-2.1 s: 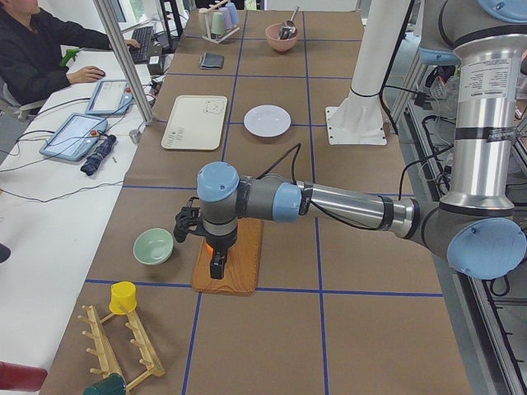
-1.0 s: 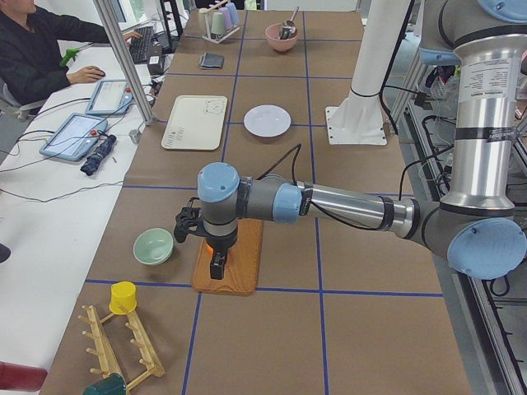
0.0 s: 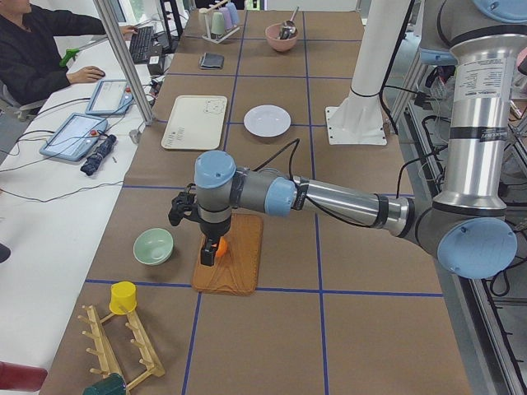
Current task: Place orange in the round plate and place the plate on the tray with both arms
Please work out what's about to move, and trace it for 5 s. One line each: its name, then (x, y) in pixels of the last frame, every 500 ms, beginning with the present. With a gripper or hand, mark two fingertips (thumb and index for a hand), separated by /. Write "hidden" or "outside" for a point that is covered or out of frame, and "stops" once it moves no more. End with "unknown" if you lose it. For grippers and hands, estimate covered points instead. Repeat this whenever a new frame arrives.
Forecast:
orange: (217, 247) (217, 247) (217, 247) (217, 247) (216, 246) (215, 242) (214, 237) (212, 206) (210, 159) (225, 143) (242, 131)
hand on the right: (129, 33)/(137, 32) (129, 33)/(137, 33) (129, 34)/(137, 34) (108, 33)/(116, 32) (84, 32)/(92, 30) outside outside outside outside outside outside
robot's left gripper: (209, 258)/(219, 232) (214, 237)/(220, 214) (213, 245)/(218, 223) (210, 253)/(216, 231) (213, 253)/(219, 232) (215, 256)/(221, 236) (215, 252)/(220, 237) (207, 230)/(211, 214) (206, 176)/(207, 162) (234, 135)/(232, 123) (256, 122)/(253, 112)

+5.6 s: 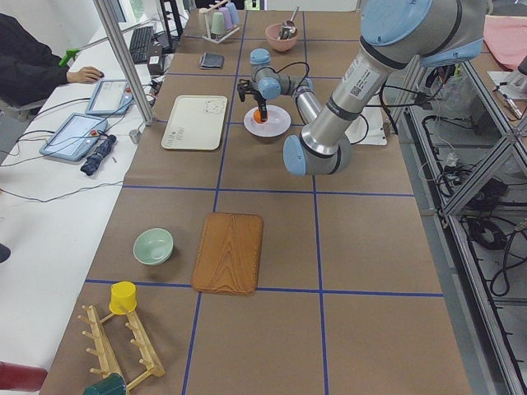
robot's left gripper: (262, 121)/(260, 111) (264, 122)/(262, 111) (266, 119)/(264, 104) (251, 119)/(248, 104) (237, 127)/(234, 110) (228, 134)/(226, 117) (226, 136)/(224, 118) (225, 136)/(224, 119) (218, 143)/(219, 126) (216, 148)/(217, 130) (216, 149)/(217, 132)
robot's right gripper: (254, 6)/(254, 0) (254, 6)/(253, 0) (254, 6)/(253, 1) (250, 15)/(250, 12) (251, 45)/(255, 42) (266, 71)/(270, 69) (272, 90)/(275, 88) (272, 97)/(275, 94) (273, 102)/(275, 99) (272, 104)/(274, 102) (271, 105)/(272, 103)

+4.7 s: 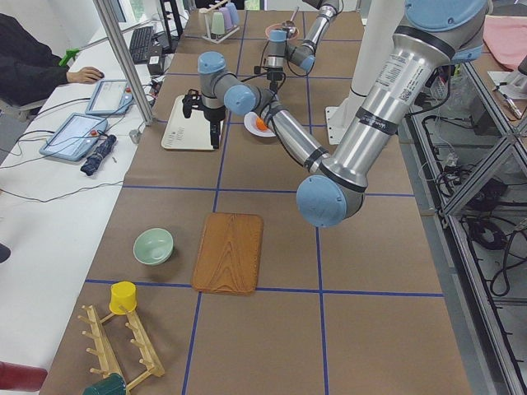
orange: (263, 123) (263, 123) (263, 123) (263, 124) (263, 125) (261, 128) (260, 130) (260, 131) (260, 131) (261, 133) (263, 136)
white round plate: (267, 121) (267, 121) (267, 121) (267, 121) (266, 123) (265, 126) (264, 129) stops
robot's right gripper: (272, 105)/(273, 103) (270, 106)/(272, 104) (270, 108)/(271, 106) (270, 110)/(271, 108) (270, 111)/(272, 109) (270, 113)/(272, 112) (270, 114)/(271, 113) (270, 113)/(271, 113) (270, 112)/(270, 112) (270, 109)/(270, 109) (268, 107)/(268, 107)

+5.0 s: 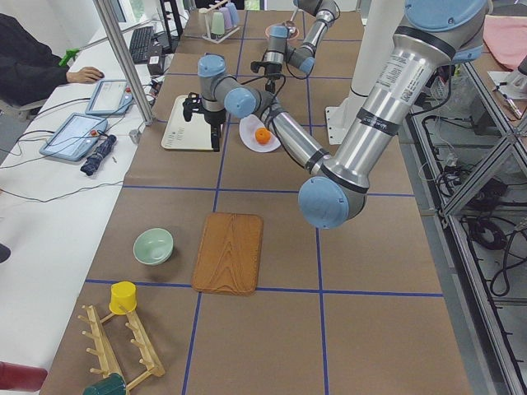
orange: (263, 136) (259, 130) (253, 125) (242, 119) (218, 111) (199, 110) (183, 110) (186, 115) (189, 119) stops
white round plate: (263, 132) (259, 128) (253, 122) (242, 116) (219, 108) (204, 106) (191, 105) (193, 110) (195, 116) stops
robot's right gripper: (268, 107)/(268, 107) (265, 102)/(265, 102) (263, 96)/(263, 96) (252, 89)/(253, 90) (235, 84)/(235, 85) (215, 83)/(215, 83) (203, 89)/(204, 89) (203, 94)/(203, 94) (206, 98)/(206, 99) (207, 100)/(208, 100) (206, 96)/(214, 101)

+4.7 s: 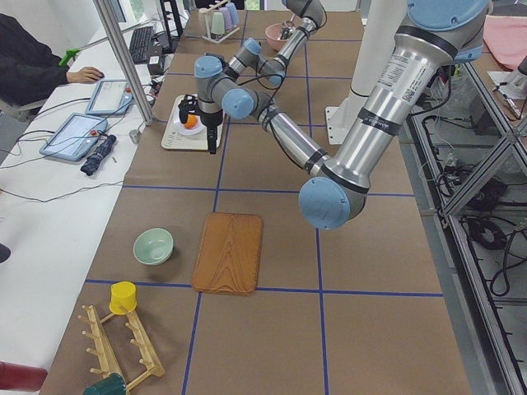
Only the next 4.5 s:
robot's left gripper: (213, 154)/(214, 136) (212, 153)/(213, 136) (212, 153)/(213, 135) (205, 155)/(207, 137) (185, 183)/(193, 164) (182, 221)/(191, 197) (193, 266)/(202, 238) (213, 297)/(219, 267) (223, 296)/(228, 266) (224, 294)/(229, 264)
robot's right gripper: (207, 99)/(210, 100) (207, 93)/(217, 99) (207, 89)/(217, 92) (210, 74)/(218, 72) (216, 45)/(220, 40) (226, 19)/(227, 14) (242, 5)/outside outside (258, 2)/outside (259, 3)/outside

